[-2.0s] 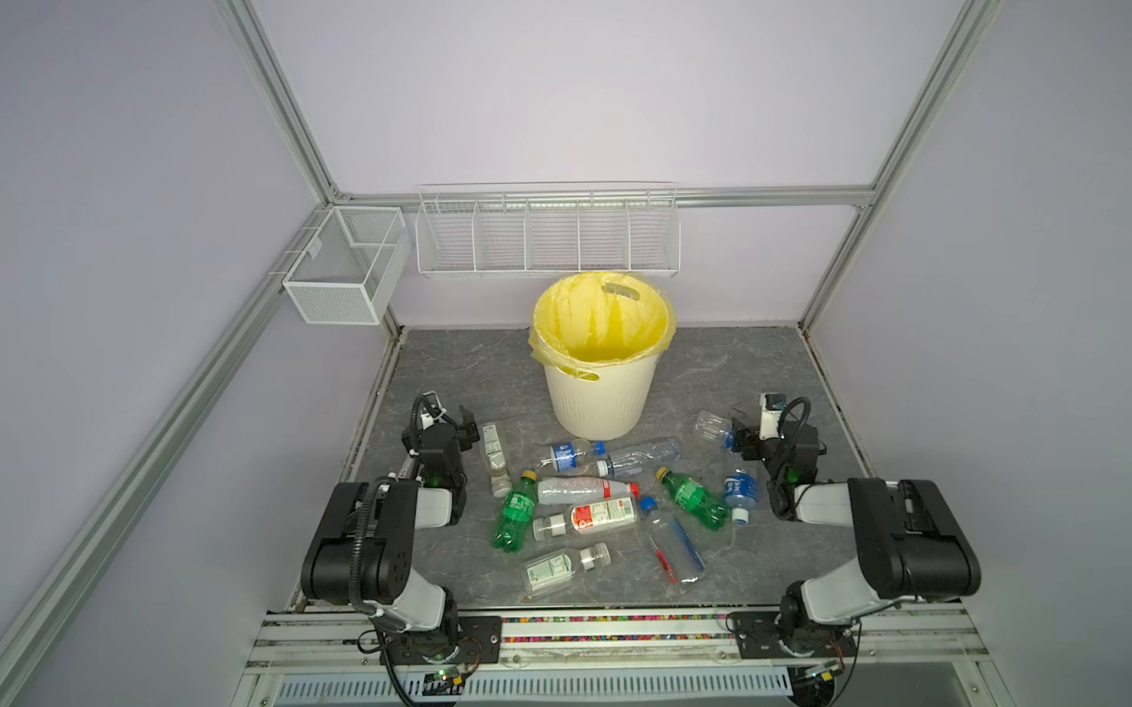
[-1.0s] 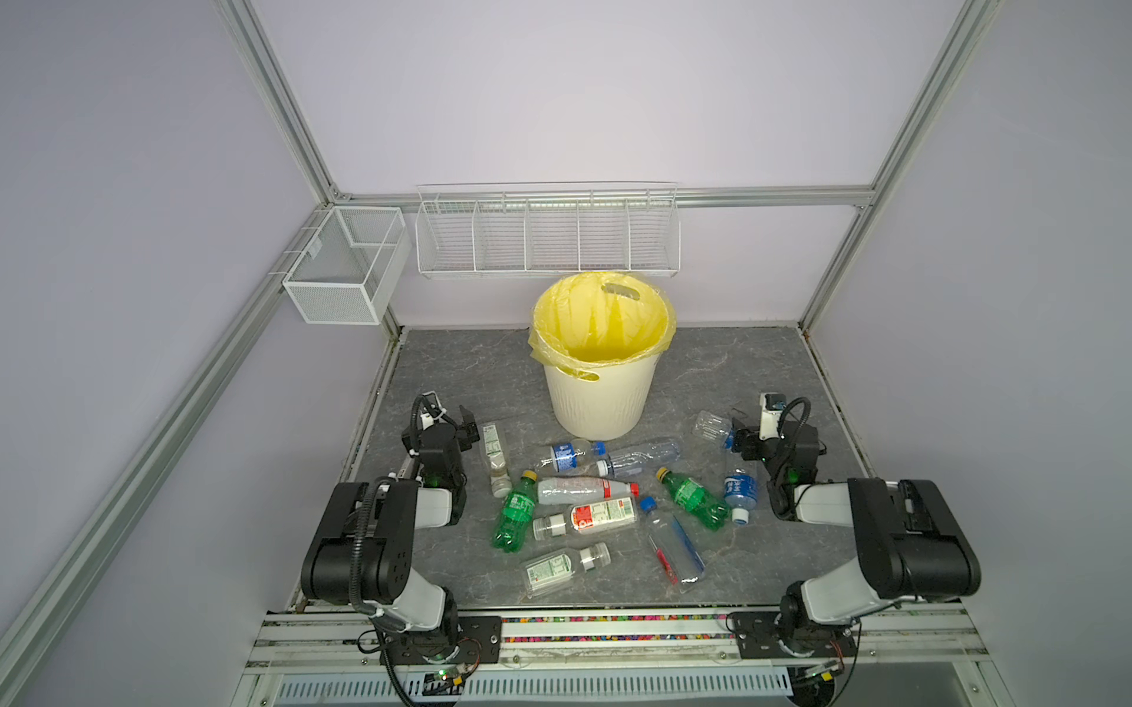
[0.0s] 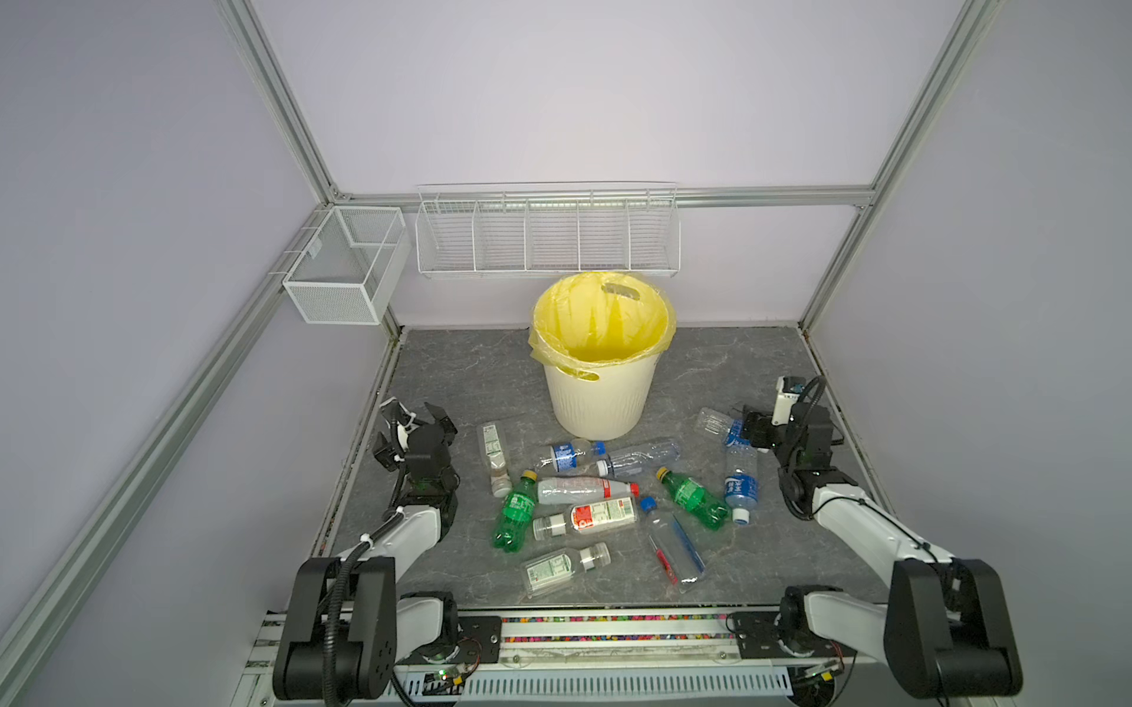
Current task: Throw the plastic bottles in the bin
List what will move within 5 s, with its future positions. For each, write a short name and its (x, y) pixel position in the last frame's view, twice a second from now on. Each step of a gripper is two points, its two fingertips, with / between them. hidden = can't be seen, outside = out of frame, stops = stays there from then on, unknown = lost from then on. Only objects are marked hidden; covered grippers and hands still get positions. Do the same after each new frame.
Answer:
clear bottle with blue label and white cap: (739, 484) (739, 484) (739, 484) (739, 484) (739, 484) (739, 484) (742, 481) (750, 469) (761, 448) (762, 411) (755, 377)
robot's left gripper: (383, 432)/(427, 406) (390, 425)/(430, 394) (439, 417)/(480, 394) (456, 430)/(495, 408) (462, 434)/(501, 413) (463, 438)/(501, 417) stops
robot's right gripper: (744, 407)/(784, 411) (745, 415)/(784, 426) (740, 440)/(780, 452) (733, 464)/(771, 477) (727, 477)/(765, 490) (722, 478)/(761, 492) (726, 478)/(752, 487) (738, 473)/(765, 482) (745, 446)/(772, 454) (748, 408)/(774, 414) (742, 383)/(765, 388)

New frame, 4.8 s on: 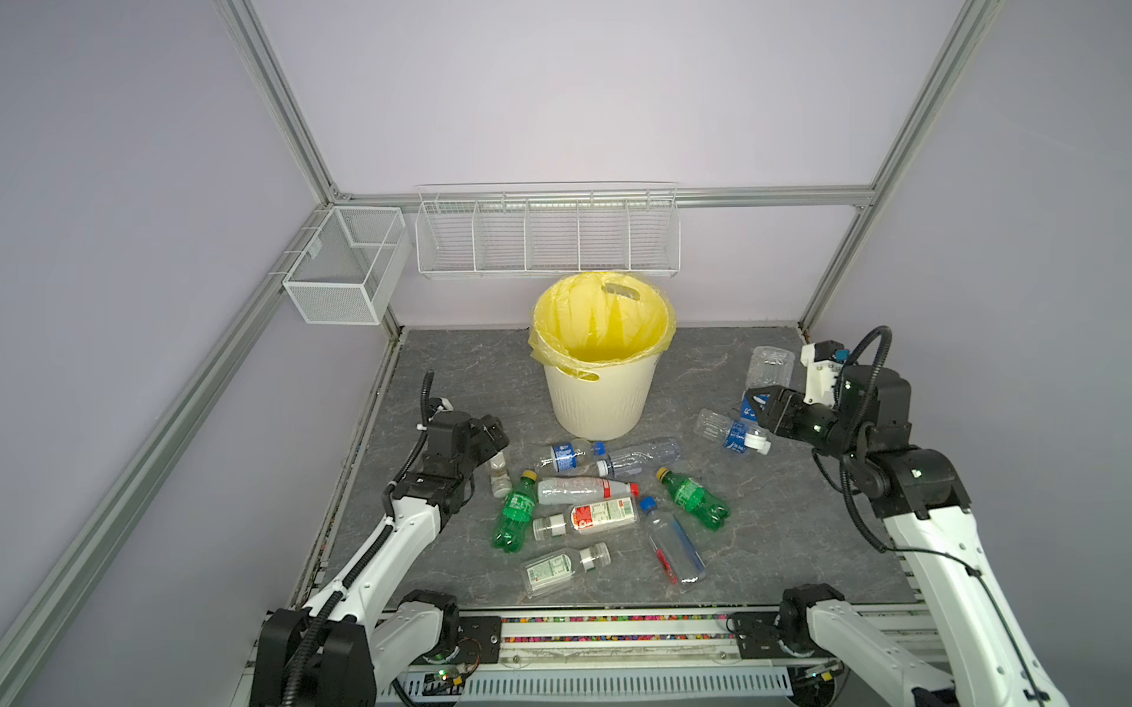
clear bottle with blue label and white cap: (762, 394) (745, 352) (726, 369) (647, 296) (610, 340) hidden hidden hidden hidden hidden hidden
robot's right gripper: (748, 393)/(772, 399) (730, 350)/(753, 354) (713, 372)/(736, 373) (628, 279)/(664, 279) (623, 307)/(664, 305) (662, 366)/(702, 364) (681, 400)/(720, 401) (701, 434)/(741, 436) (710, 450)/(752, 453) stops

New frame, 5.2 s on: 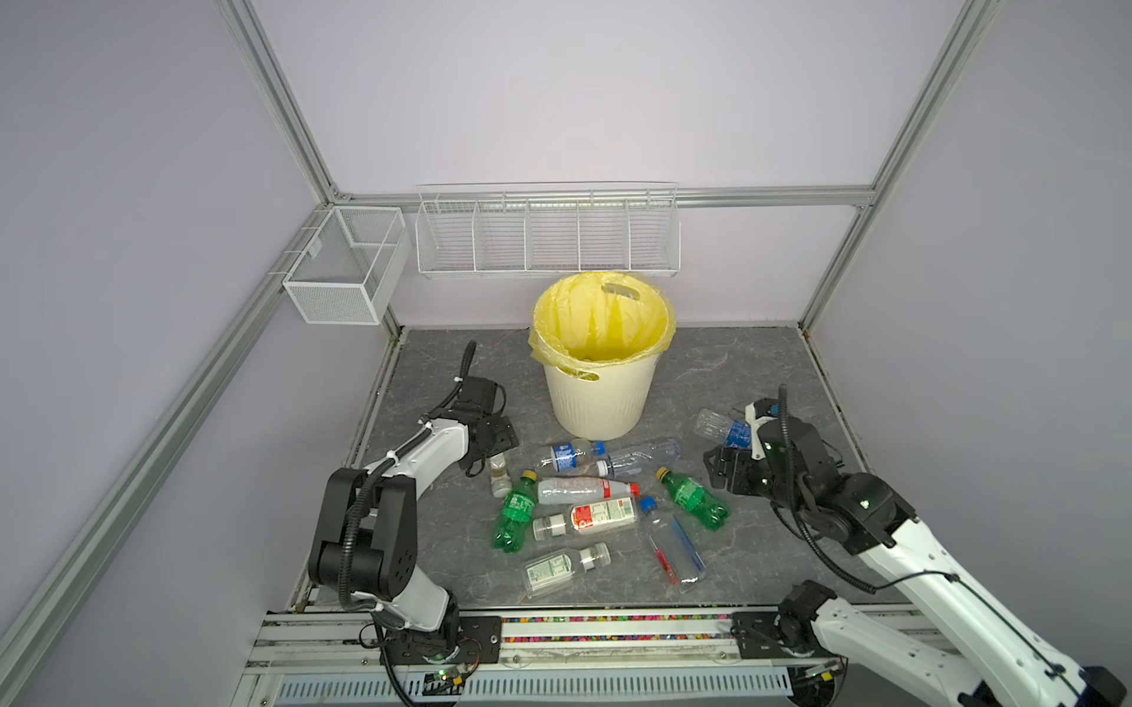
clear bottle with white and green label: (495, 458) (495, 458) (494, 453) (493, 448) (491, 438) (490, 411) (488, 384) (486, 371) (509, 357) hidden hidden
robot's left gripper: (476, 454)/(510, 439) (479, 451)/(506, 440) (481, 449)/(503, 440) (473, 438)/(496, 427) (472, 430)/(495, 418) (472, 400)/(494, 387) (469, 374)/(490, 359) (470, 361)/(490, 347) (490, 348)/(508, 332) (537, 286)/(576, 258) (505, 299)/(546, 274)
robot's right gripper: (705, 457)/(747, 461) (704, 458)/(746, 462) (704, 458)/(745, 463) (704, 461)/(745, 466) (703, 472)/(745, 477) (704, 476)/(745, 481) (707, 478)/(748, 483) (707, 480)/(748, 486) (709, 481)/(750, 488) (715, 485)/(757, 492) (724, 481)/(768, 488)

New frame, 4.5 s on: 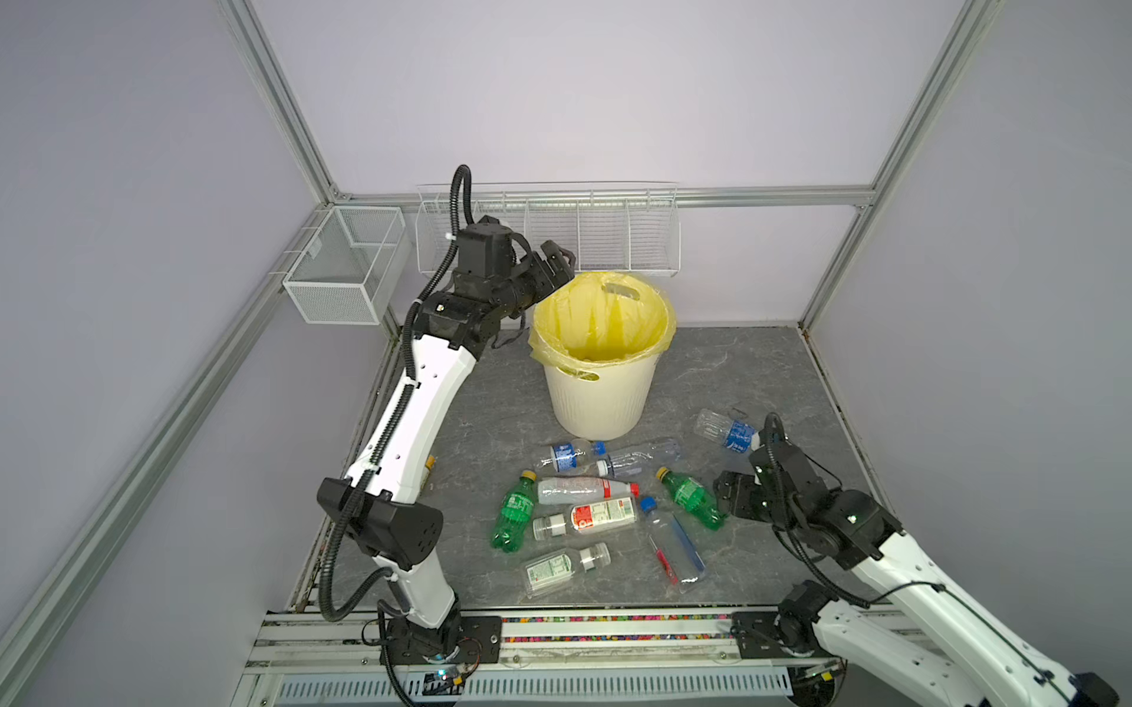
robot's left gripper: (537, 286)/(576, 258) (505, 299)/(546, 274) (491, 345)/(533, 324) (490, 388)/(532, 369) (480, 408)/(523, 389) (470, 423)/(507, 398) (466, 425)/(503, 399) stops
robot's right gripper: (715, 485)/(757, 492) (724, 481)/(768, 488) (726, 477)/(772, 480) (709, 486)/(751, 485) (691, 506)/(729, 503) (680, 520)/(719, 512) (671, 531)/(711, 521) (661, 543)/(701, 530) (654, 550)/(694, 537) (654, 558)/(696, 544) (655, 559)/(689, 547)

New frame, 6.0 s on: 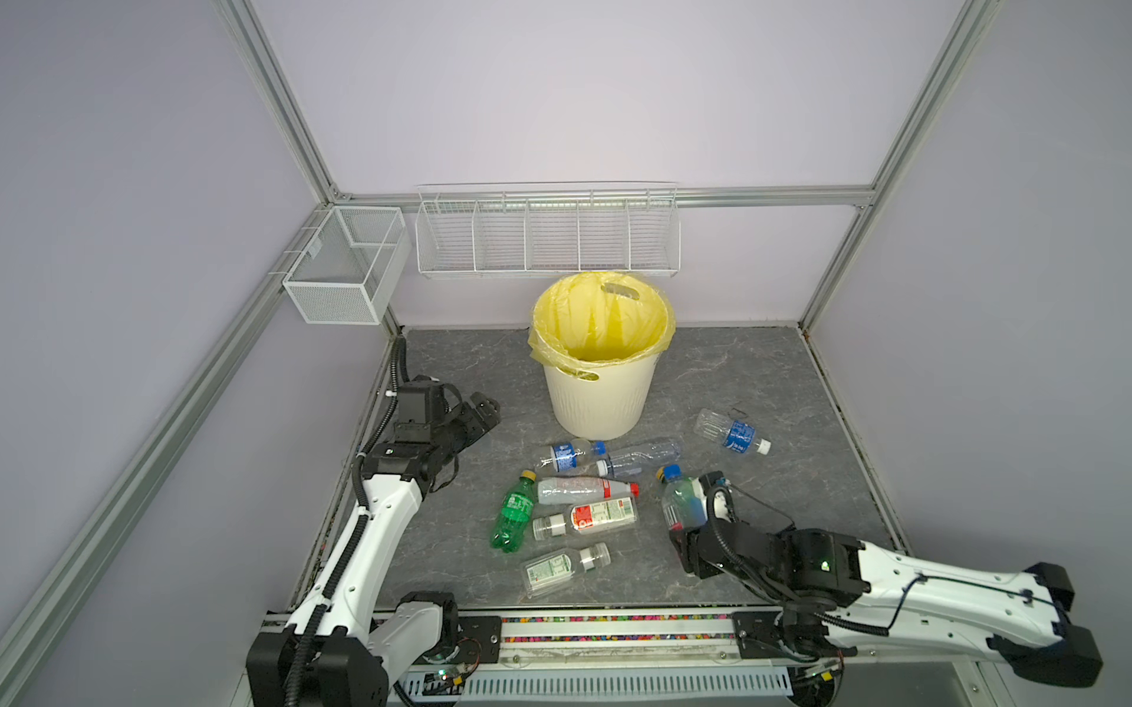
square clear bottle with blue cap: (686, 514) (699, 470) (687, 427) (688, 392) (678, 361) (654, 329) (608, 343) hidden hidden hidden hidden
robot's left gripper: (462, 434)/(497, 406) (465, 433)/(499, 404) (457, 431)/(493, 403) (448, 431)/(485, 402) (452, 432)/(488, 404) (451, 434)/(488, 406) (451, 435)/(486, 405) (450, 435)/(485, 405) (454, 437)/(488, 408) (429, 447)/(471, 419) (407, 427)/(457, 409)
robot's right gripper: (671, 535)/(701, 526) (679, 486)/(711, 482) (667, 439)/(697, 437) (665, 406)/(694, 403) (697, 404)/(727, 397) (679, 390)/(709, 383) (607, 273)/(648, 269) (664, 331)/(705, 323) (671, 390)/(710, 383) (671, 419)/(709, 415) (672, 437)/(708, 433)

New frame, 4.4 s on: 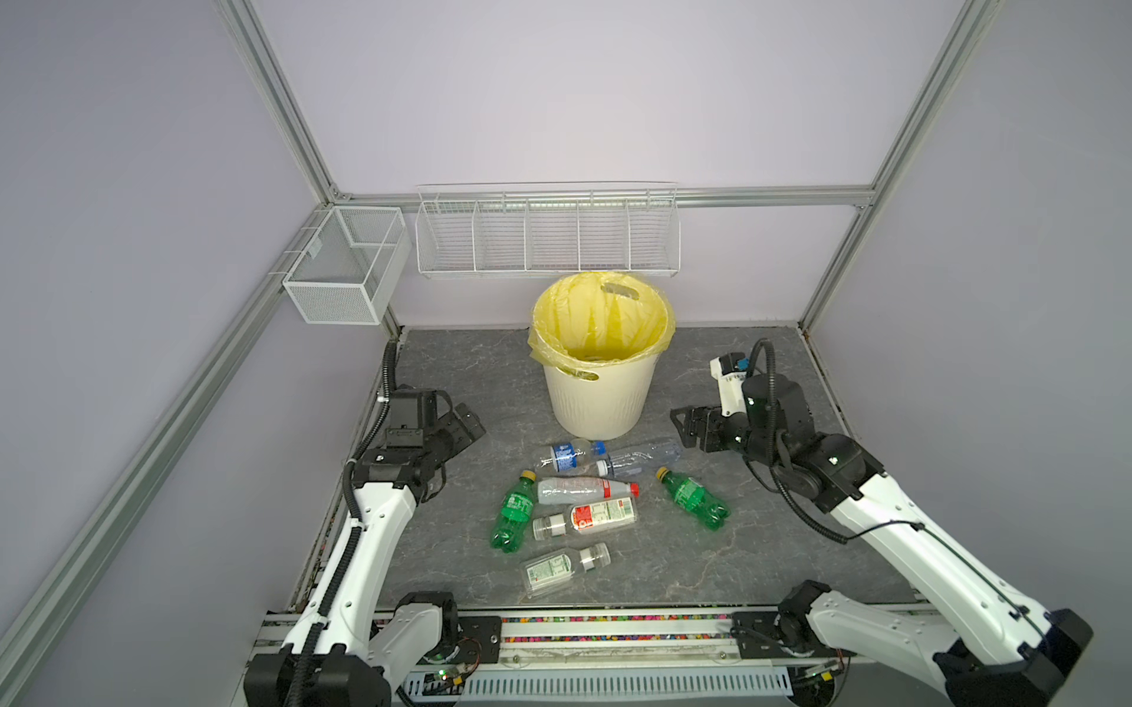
clear bottle with white and orange label: hidden (412, 481) (412, 481) (412, 481) (414, 480) (422, 473) (426, 461) (434, 442) (455, 427) (466, 413) (474, 385)
robot's left gripper: (436, 448)/(476, 418) (413, 431)/(462, 411) (406, 438)/(455, 431) (410, 460)/(457, 459) (395, 469)/(437, 466) (409, 469)/(438, 466) (420, 460)/(441, 456) (425, 438)/(445, 430) (450, 425)/(468, 414) (462, 413)/(479, 402) (470, 384)/(483, 372)
robot's right gripper: (672, 414)/(710, 409) (672, 433)/(708, 429) (665, 436)/(700, 431) (662, 437)/(696, 430) (666, 437)/(700, 429) (666, 438)/(700, 430) (664, 440)/(698, 434) (664, 444)/(699, 443) (672, 450)/(710, 451) (683, 451)/(723, 453) (691, 460)/(731, 464)

